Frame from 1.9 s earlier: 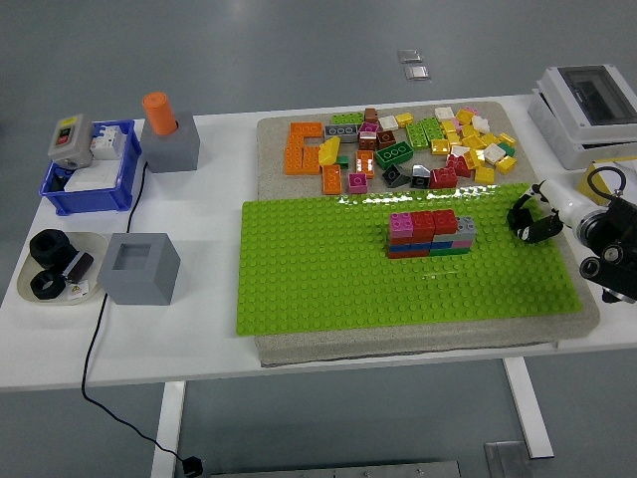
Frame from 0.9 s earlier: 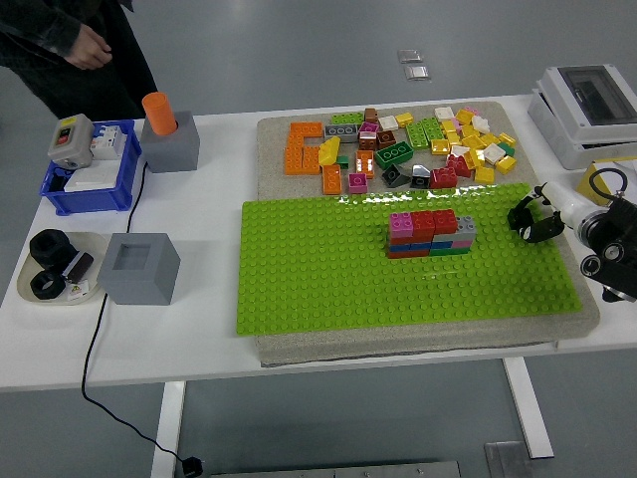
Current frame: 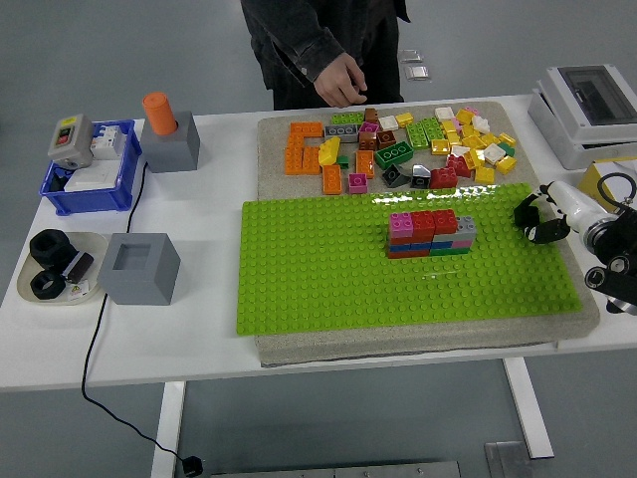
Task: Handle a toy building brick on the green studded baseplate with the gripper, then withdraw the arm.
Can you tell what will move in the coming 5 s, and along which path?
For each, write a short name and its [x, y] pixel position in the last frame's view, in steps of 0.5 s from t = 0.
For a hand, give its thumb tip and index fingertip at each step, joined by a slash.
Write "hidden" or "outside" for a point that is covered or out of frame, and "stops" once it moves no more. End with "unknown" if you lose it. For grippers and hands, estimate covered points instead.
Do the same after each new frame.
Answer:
black square brick: [527, 216] [522, 191] [488, 201] [471, 219] [467, 221] stops
yellow curved brick: [328, 151] [328, 151] [328, 151] [328, 151] [328, 150] [447, 137] [498, 204] [512, 219] stops
white and black robot hand: [526, 228]/[520, 206] [522, 205]/[514, 181] [491, 216]/[480, 190] [474, 233]/[463, 208] [466, 235]/[458, 210] [466, 235]/[458, 210] [465, 235]/[458, 210] [463, 235]/[456, 209] [461, 237]/[456, 208] [453, 242]/[456, 200] [454, 236]/[465, 181]
human hand on the left: [364, 88]/[363, 101] [349, 80]/[347, 88] [308, 120]/[297, 128] [337, 140]/[316, 153] [337, 145]/[317, 157] [464, 143]/[446, 154] [502, 192]/[492, 202] [318, 76]/[311, 85] outside outside outside
human hand on the right: outside [520, 15]/[522, 27] [483, 30]/[483, 38] [477, 21]/[477, 29] [476, 22]/[476, 30] [473, 22]/[471, 31] outside [494, 26]/[490, 34] [376, 47]/[379, 55] [149, 87]/[160, 97] outside

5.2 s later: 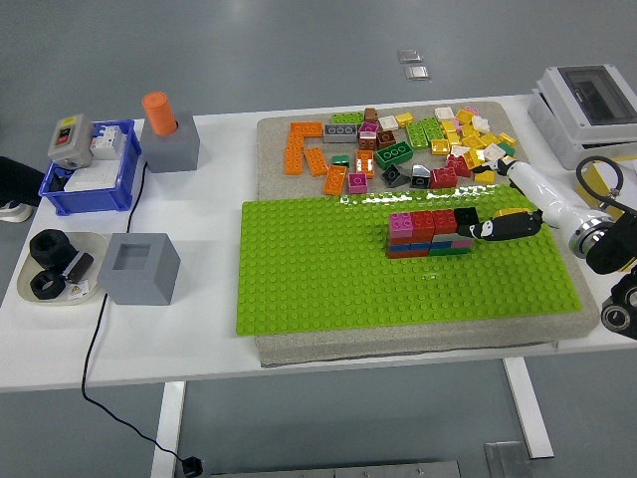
white and black robot hand: [458, 230]/[472, 171] [459, 240]/[473, 199] [456, 236]/[466, 205] [454, 237]/[463, 210] [453, 240]/[463, 213] [454, 240]/[465, 214] [459, 235]/[470, 209] [478, 196]/[490, 172] [501, 140]/[514, 119] outside outside

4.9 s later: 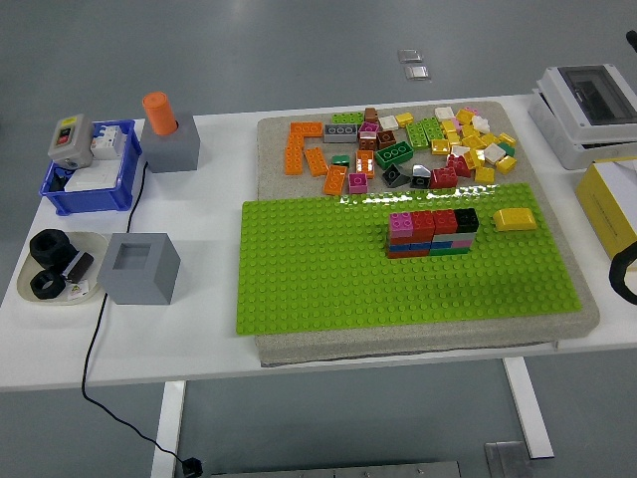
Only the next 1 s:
white and black robot hand: outside [574, 63]/[559, 69] [570, 117]/[563, 78]

